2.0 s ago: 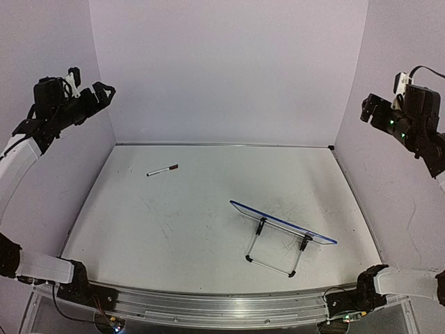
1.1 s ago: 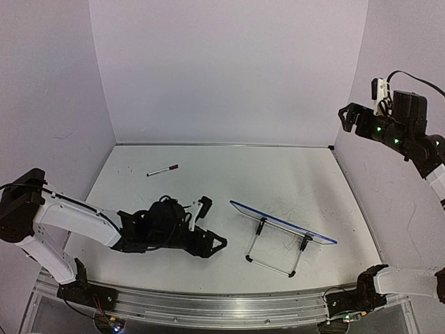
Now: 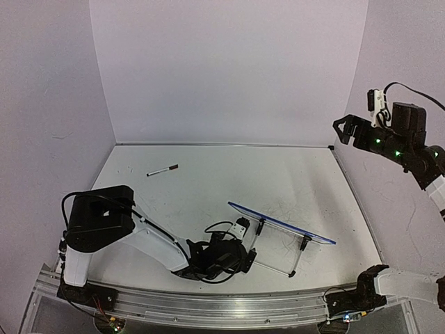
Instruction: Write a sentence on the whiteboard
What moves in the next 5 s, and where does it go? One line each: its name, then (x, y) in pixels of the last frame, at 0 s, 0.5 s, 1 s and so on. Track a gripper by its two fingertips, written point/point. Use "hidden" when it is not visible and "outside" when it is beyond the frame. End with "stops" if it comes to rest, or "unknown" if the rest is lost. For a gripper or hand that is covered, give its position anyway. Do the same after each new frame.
blue-framed whiteboard on stand: (281, 228) (275, 227) (245, 215) (236, 211) (236, 211) (236, 211) (233, 204) (227, 196) (228, 196) (228, 197) (218, 200)
left gripper: (255, 251)/(252, 257) (253, 245)/(250, 249) (226, 218)/(224, 221) (214, 205)/(212, 210) (214, 212)/(213, 217) (214, 219)/(215, 224) (213, 204)/(214, 209) (211, 182)/(210, 187) (204, 179)/(202, 184) (179, 159)/(177, 164) (158, 171)/(156, 175)
right gripper: (333, 123)/(335, 126) (330, 125)/(332, 127) (329, 125)/(331, 128) (314, 135)/(315, 138) (288, 164)/(289, 168) (261, 194)/(263, 198) (258, 209)/(260, 214) (258, 223)/(261, 228) (234, 236)/(237, 242) (233, 240)/(236, 244) (210, 243)/(213, 248)

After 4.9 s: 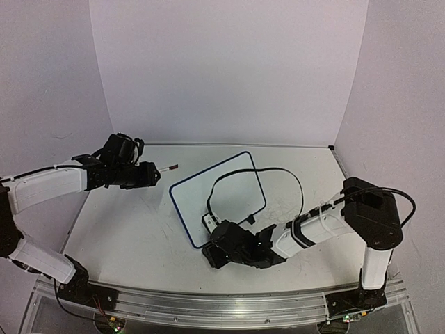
blue-framed whiteboard on stand: (218, 200) (218, 200) (219, 199) (221, 197) (238, 198) stops
white marker pen: (162, 170) (162, 170) (162, 170) (162, 170) (162, 170) (162, 170) (162, 170) (162, 170) (167, 173) (164, 182) (162, 145)
red marker cap: (174, 167) (174, 167) (174, 167) (174, 167) (174, 167) (174, 167) (174, 167) (174, 167) (178, 168) (171, 175) (167, 133)
left gripper: (160, 174)/(158, 178) (153, 165)/(151, 168) (151, 160)/(149, 163) (150, 156)/(148, 159) (161, 150)/(159, 154) (165, 148)/(163, 153) (164, 154)/(163, 159) (167, 164)/(168, 170) (171, 170)/(172, 173) (167, 178)/(169, 179) (164, 140)/(165, 143)
right gripper: (204, 247)/(207, 251) (224, 234)/(227, 239) (237, 224)/(240, 229) (249, 217)/(252, 221) (263, 222)/(267, 225) (264, 225)/(269, 228) (261, 223)/(265, 226) (260, 217)/(262, 221) (263, 186)/(265, 190) (259, 168)/(261, 172) (239, 155)/(242, 159)

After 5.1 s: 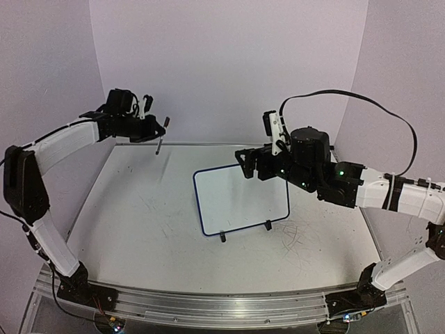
white marker pen: (162, 136) (219, 111) (230, 108) (239, 115) (245, 138) (247, 153) (249, 156) (250, 156) (248, 158) (246, 151) (242, 122)
red marker cap: (166, 122) (221, 90) (231, 89) (236, 94) (236, 127) (235, 141) (237, 145) (237, 146) (235, 147) (231, 140) (220, 114)
left gripper: (164, 130)/(164, 133) (220, 104)/(220, 106) (230, 103)/(230, 106) (222, 106)/(222, 119) (227, 125)/(227, 129) (237, 137)/(236, 143) (242, 143)/(241, 148) (242, 143)/(241, 148) (244, 146)/(243, 150) (240, 139)/(240, 142) (231, 111)/(231, 115)
right gripper: (235, 152)/(237, 156) (207, 129)/(208, 134) (215, 122)/(217, 125) (233, 125)/(234, 129) (249, 153)/(250, 157) (250, 162)/(252, 166) (252, 164)/(254, 167) (255, 165)/(256, 169) (253, 167)/(255, 170) (252, 174)/(254, 178) (254, 129)/(255, 133)

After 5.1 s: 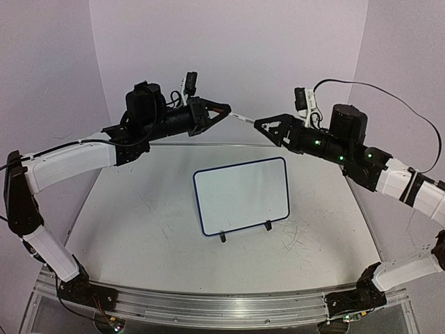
white marker pen: (241, 118) (241, 114) (242, 110) (241, 111) (241, 110) (289, 111) (326, 119) (333, 135) (328, 135) (329, 134) (335, 136)
red marker cap: (218, 110) (217, 108) (219, 106) (220, 108) (220, 106) (168, 106) (135, 102) hidden hidden (164, 210) (164, 210)
left gripper: (230, 107)/(230, 111) (229, 104)/(229, 107) (231, 101)/(231, 105) (232, 103)/(232, 107) (232, 102)/(232, 106) (181, 102)/(181, 105) (150, 127)/(150, 131) (162, 194)/(161, 197) (168, 213)/(165, 216) (164, 207)/(153, 216) (162, 191)/(151, 199)
right gripper: (254, 122)/(255, 126) (251, 107)/(251, 112) (245, 105)/(245, 110) (241, 107)/(241, 111) (241, 108)/(241, 111) (285, 109)/(286, 112) (321, 116)/(321, 119) (326, 132)/(327, 135) (321, 132)/(322, 135) (322, 130)/(323, 133) (328, 133)/(328, 135)

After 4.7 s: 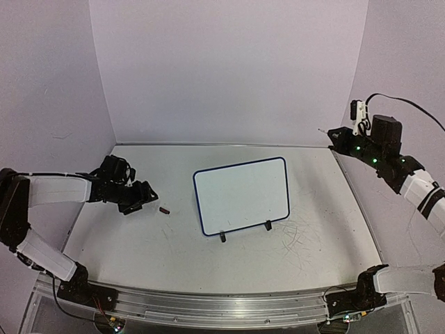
white marker pen: (334, 135) (335, 137) (333, 139) (326, 141) (324, 142) (324, 142) (319, 143) (316, 142) (314, 140) (307, 140) (300, 143)
left gripper: (158, 197)/(143, 207) (166, 186)/(159, 192) (176, 180)/(176, 183) (192, 183)/(192, 187) (202, 186)/(203, 190) (201, 191)/(201, 195) (200, 197)/(201, 201) (202, 201)/(203, 204) stops
right gripper: (327, 131)/(328, 134) (328, 134)/(329, 136) (326, 136)/(327, 138) (319, 138)/(320, 141) (317, 139)/(318, 142) (317, 139)/(317, 142) (311, 140)/(312, 143) (309, 140)/(309, 142) (306, 137)/(307, 140) (300, 137)/(300, 140) (292, 141)/(293, 143)

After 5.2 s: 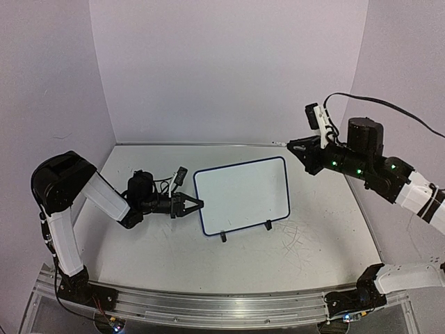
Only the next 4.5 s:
white marker pen: (295, 147) (267, 168) (254, 169) (242, 187) (239, 192) (237, 193) (234, 194) (229, 196) (223, 195) (222, 196)
right gripper: (286, 144)/(287, 147) (258, 166)/(259, 168) (245, 167)/(246, 169) (233, 185)/(233, 188) (229, 189)/(230, 192) (228, 191)/(229, 193) (225, 191)/(225, 194) (220, 193)/(221, 196) (215, 192)/(216, 195) (214, 192)/(214, 195)

